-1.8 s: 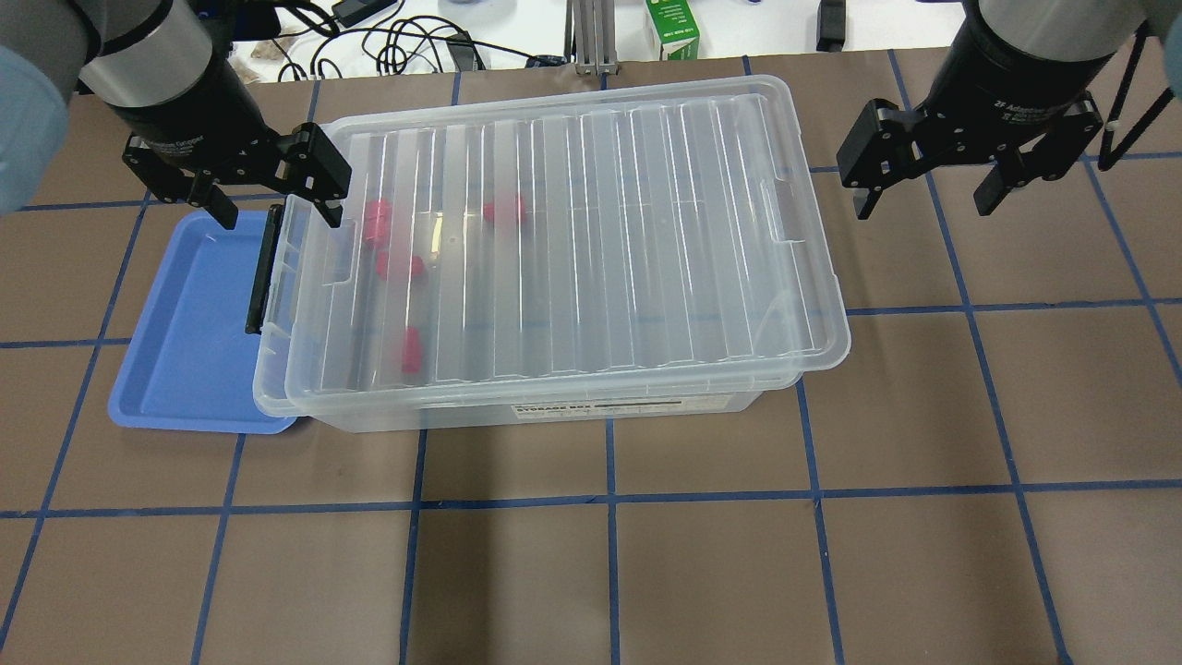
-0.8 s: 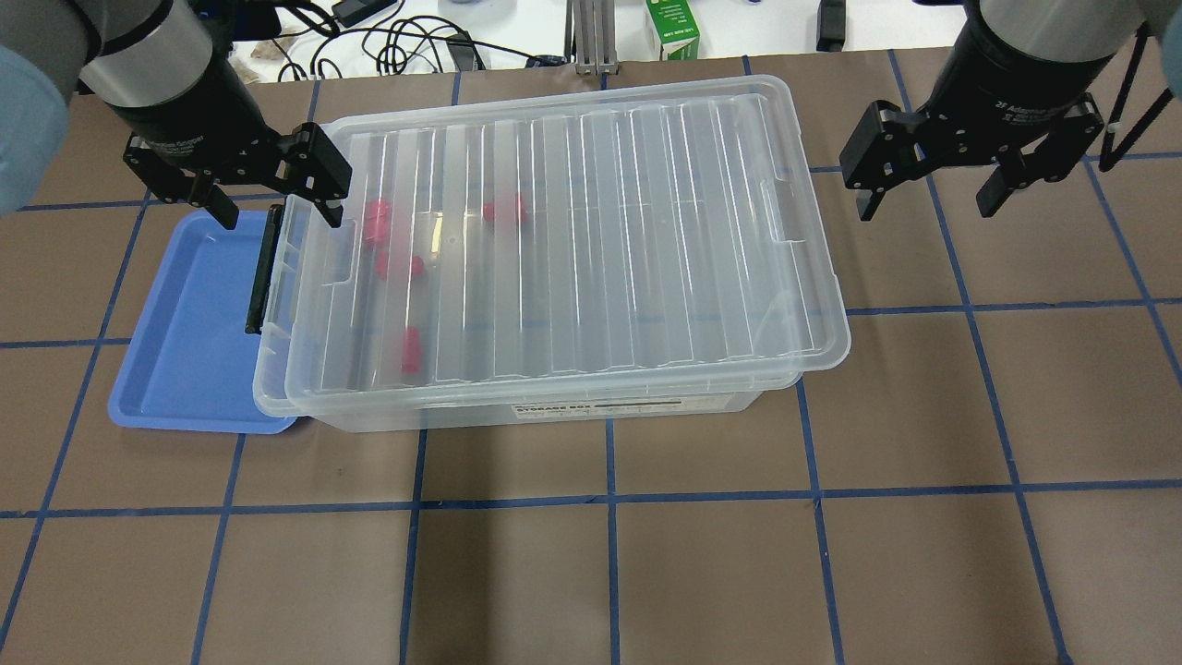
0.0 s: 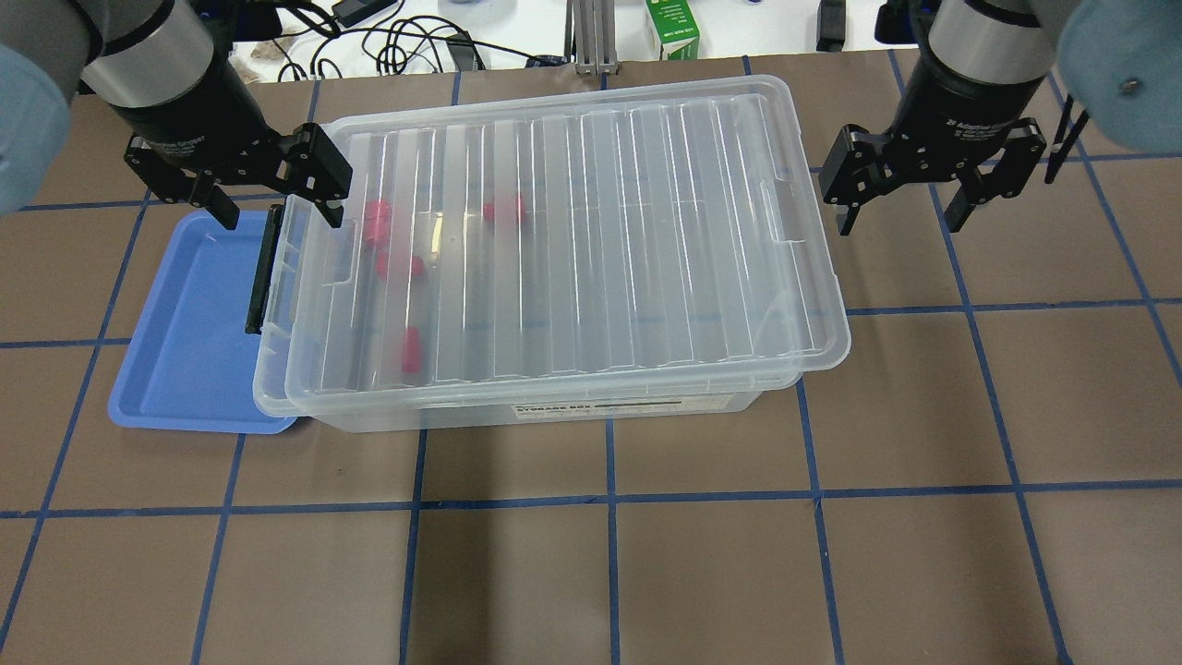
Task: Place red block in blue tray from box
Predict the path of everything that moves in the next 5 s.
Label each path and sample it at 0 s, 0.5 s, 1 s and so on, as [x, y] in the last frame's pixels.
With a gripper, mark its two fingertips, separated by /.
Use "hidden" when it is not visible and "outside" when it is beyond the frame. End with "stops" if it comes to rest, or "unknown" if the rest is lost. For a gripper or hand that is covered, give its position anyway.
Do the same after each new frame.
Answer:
clear plastic box lid: [563, 240] [563, 240] [563, 240] [567, 240] [579, 237] [592, 235] [612, 234] [633, 233] [656, 234] [681, 234] [703, 233]
robot's right gripper: [847, 225]/[946, 223] [814, 207]/[899, 205] [798, 218]/[876, 217] [794, 222]/[870, 220] [809, 213]/[884, 211] [828, 208]/[905, 208] [858, 203]/[936, 205] [883, 203]/[962, 202] [905, 201]/[986, 198] [932, 205]/[1013, 199] [945, 205]/[1027, 197]

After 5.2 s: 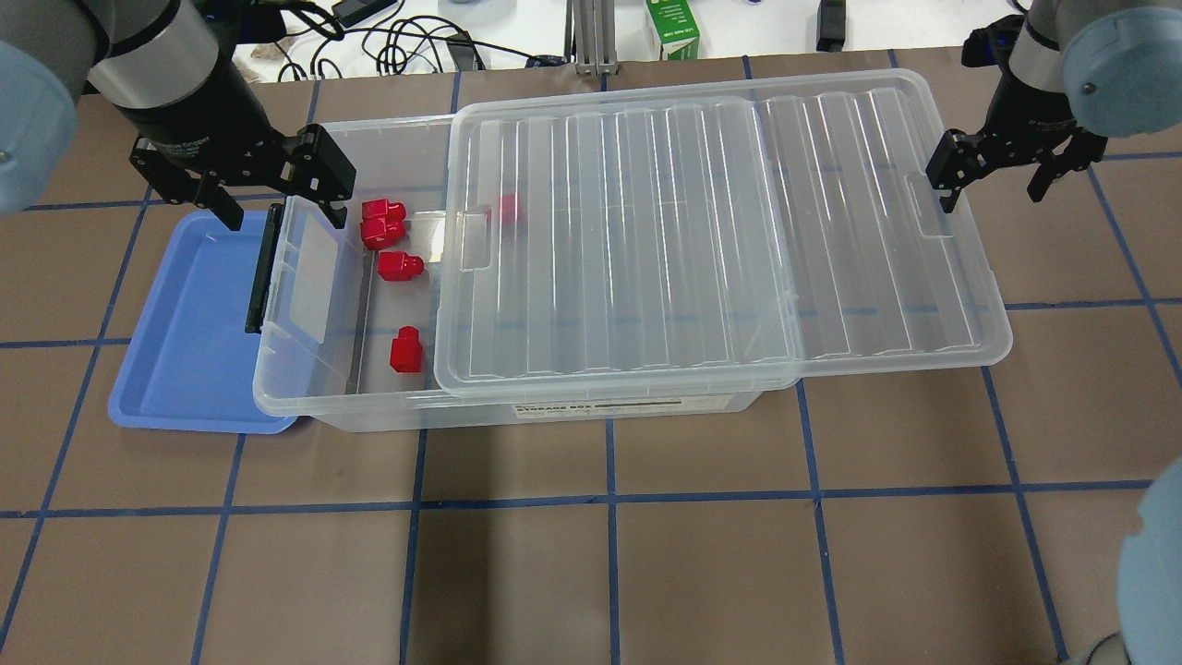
robot's left gripper: [244, 217]/[339, 216] [245, 218]/[340, 216] [259, 239]/[350, 237] [301, 268]/[383, 268] [336, 287]/[409, 286] [353, 304]/[423, 303] [365, 323]/[431, 322] [372, 335]/[437, 333] [376, 352]/[439, 350] [389, 356]/[429, 355] [393, 344]/[417, 343]
robot's right gripper: [949, 205]/[1030, 196] [958, 207]/[1040, 194] [970, 210]/[1053, 195] [973, 193]/[1059, 178] [988, 175]/[1084, 162] [1008, 180]/[1113, 170] [999, 187]/[1102, 178] [986, 186]/[1086, 180] [982, 194]/[1081, 188] stops

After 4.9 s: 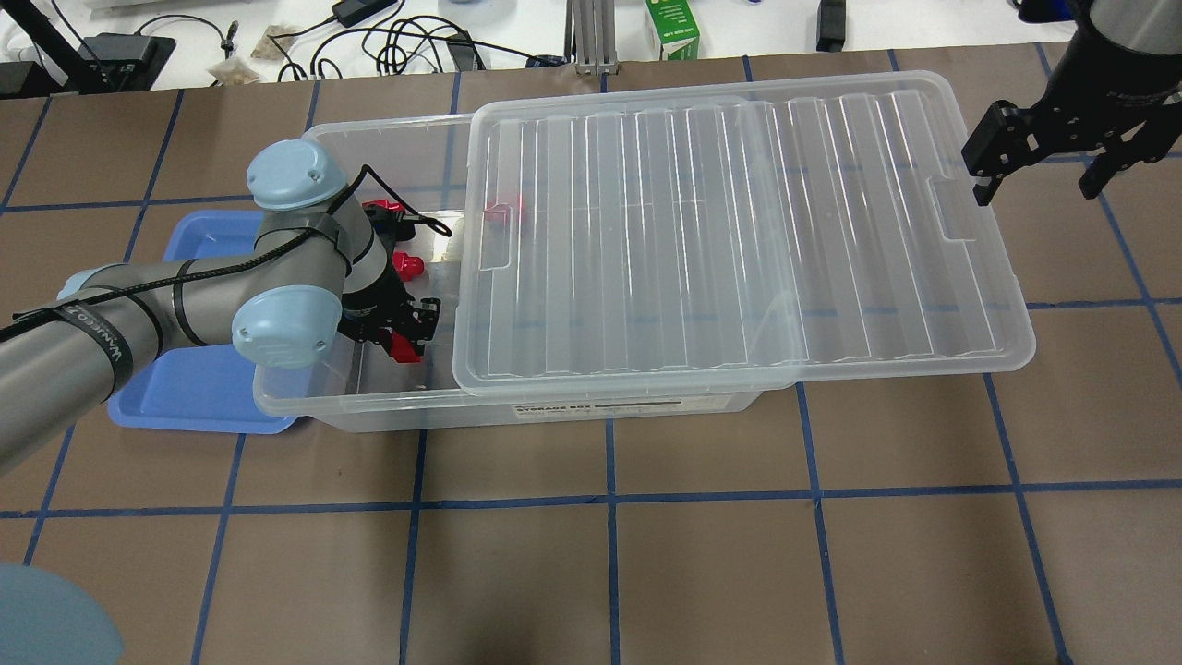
clear plastic box lid: [728, 233] [728, 233] [728, 233] [723, 233] [718, 233] [712, 233] [682, 234] [645, 236] [610, 238] [590, 240] [569, 241]
red block: [403, 342] [382, 310] [316, 267] [276, 274] [244, 292] [211, 310] [209, 317] [214, 321] stops
robot's left gripper: [395, 347]/[418, 346] [377, 318]/[403, 317] [314, 268]/[343, 268] [194, 255]/[223, 257] [157, 276]/[180, 279] [189, 312]/[208, 316] [183, 312]/[222, 319] [139, 284]/[194, 296] [99, 263]/[160, 275] [110, 229]/[183, 248] [180, 215]/[262, 229]
robot's right gripper: [982, 197]/[1081, 191] [979, 202]/[1075, 196] [1014, 198]/[1109, 197] [1036, 223]/[1126, 224] [1014, 235]/[1097, 237] [989, 233]/[1070, 233] [951, 227]/[1030, 225] [900, 224]/[978, 222] [852, 223]/[931, 223] [833, 226]/[911, 226] [824, 221]/[902, 223]

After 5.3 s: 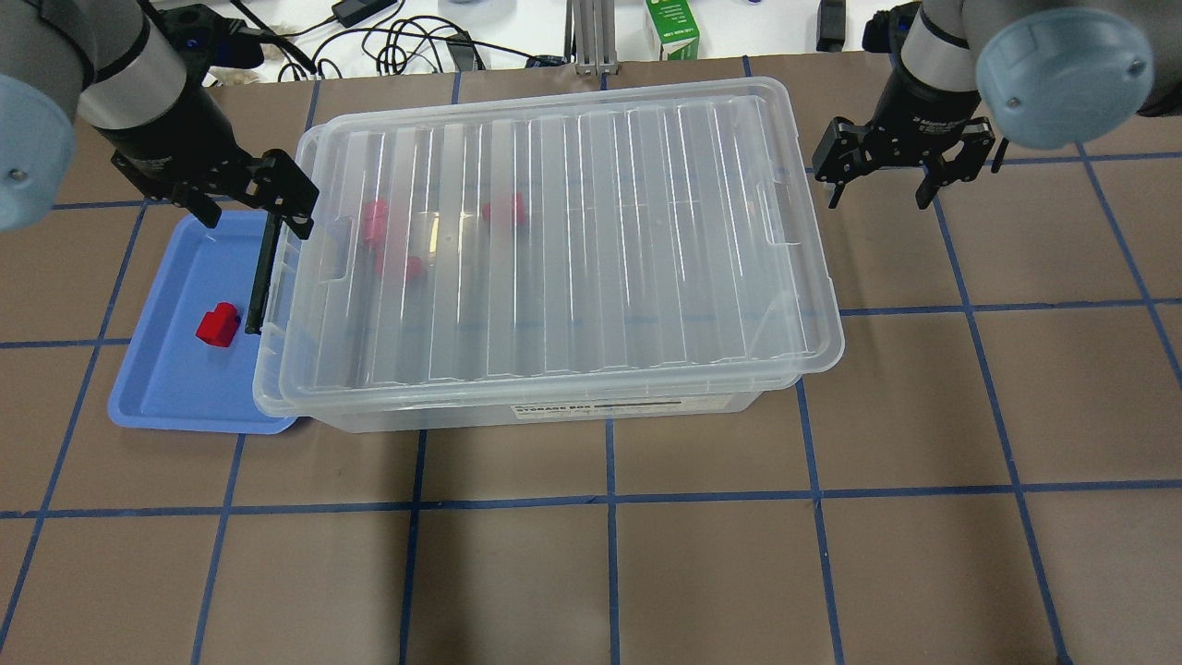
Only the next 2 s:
robot's left gripper: [225, 216]/[310, 226] [283, 228]/[373, 235] [289, 224]/[380, 229] stops
robot's right gripper: [835, 199]/[918, 200] [856, 186]/[954, 192] [840, 206]/[941, 214] [846, 209]/[949, 216] [847, 207]/[951, 215]

